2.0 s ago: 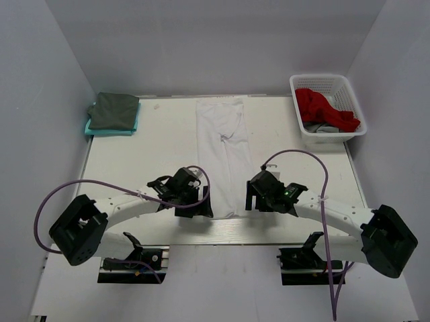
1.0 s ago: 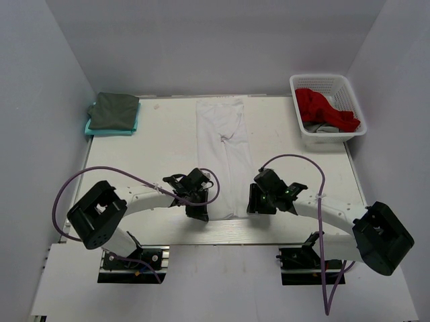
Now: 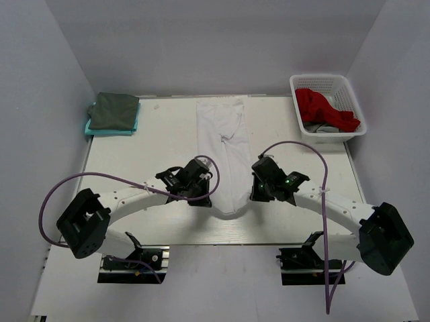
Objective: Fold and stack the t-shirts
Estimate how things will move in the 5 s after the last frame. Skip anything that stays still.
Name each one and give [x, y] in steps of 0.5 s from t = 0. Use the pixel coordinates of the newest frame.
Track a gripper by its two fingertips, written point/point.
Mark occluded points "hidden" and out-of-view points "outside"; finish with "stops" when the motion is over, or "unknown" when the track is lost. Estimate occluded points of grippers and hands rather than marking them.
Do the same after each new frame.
white t-shirt: [224, 157] [225, 143] [225, 138] [224, 136] [224, 135] [224, 135] [224, 138] [227, 159] [230, 168] [228, 165] [222, 156]
robot's left gripper: [211, 205]/[211, 205] [210, 166]/[210, 166] [206, 145]/[206, 145] [197, 138]/[211, 134] [189, 134]/[208, 129] [197, 170]/[211, 168] [204, 172]/[204, 172] [207, 186]/[207, 186] [210, 174]/[210, 174] [201, 158]/[201, 158] [193, 141]/[193, 141]
robot's right gripper: [252, 197]/[252, 197] [248, 160]/[248, 160] [248, 138]/[248, 138] [242, 129]/[246, 130] [241, 128]/[258, 132] [245, 161]/[261, 165] [250, 168]/[250, 168] [259, 178]/[259, 178] [259, 162]/[259, 162] [249, 141]/[249, 141] [241, 131]/[241, 131]

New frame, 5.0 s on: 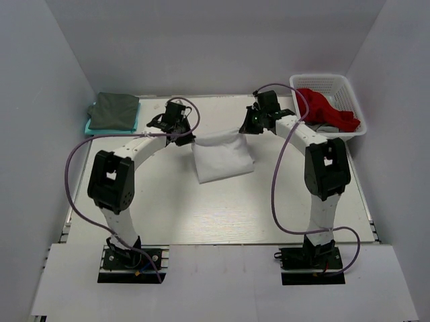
white t-shirt: [222, 156] [222, 155] [222, 155] [219, 153] [205, 143] [168, 124] [137, 107] [129, 101] [120, 104] [113, 109] [112, 109]
robot's left gripper: [193, 140]/[193, 140] [186, 141]/[204, 134] [189, 163]/[207, 158] [196, 157]/[203, 156] [185, 144]/[185, 144] [156, 111]/[156, 111] [128, 90]/[128, 90] [122, 83]/[122, 83] [106, 85]/[106, 85] [86, 96]/[106, 97] [107, 94]/[129, 90]
robot's right gripper: [241, 131]/[241, 131] [233, 131]/[249, 134] [242, 149]/[259, 152] [250, 147]/[268, 151] [253, 149]/[271, 152] [259, 156]/[279, 160] [263, 163]/[283, 167] [261, 163]/[281, 167] [258, 159]/[277, 164] [253, 160]/[272, 164] [258, 164]/[277, 169]

